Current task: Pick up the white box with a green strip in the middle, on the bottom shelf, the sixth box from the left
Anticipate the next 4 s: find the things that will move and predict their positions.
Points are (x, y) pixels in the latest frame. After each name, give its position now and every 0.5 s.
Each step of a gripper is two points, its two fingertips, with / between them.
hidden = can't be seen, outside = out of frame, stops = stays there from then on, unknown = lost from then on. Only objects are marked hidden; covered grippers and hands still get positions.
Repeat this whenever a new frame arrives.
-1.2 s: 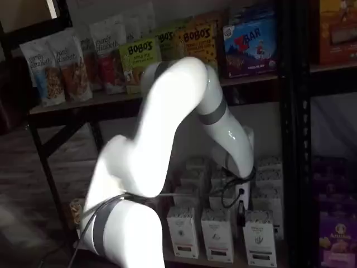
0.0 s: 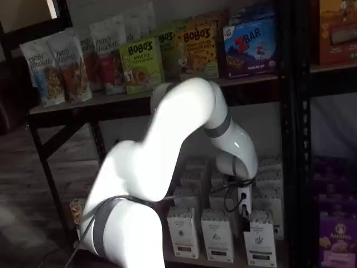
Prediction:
white box with green strip: (259, 239) (259, 239) (259, 239) (259, 239) (259, 240) (258, 241) (251, 241) (240, 240) (233, 240)
gripper: (246, 229)/(247, 211) (248, 232)/(249, 215) (250, 231)/(250, 217) (250, 230)/(251, 217) (251, 228)/(251, 217) (250, 229)/(250, 218) (243, 232)/(244, 221) (233, 233)/(234, 221) (220, 222)/(222, 210)

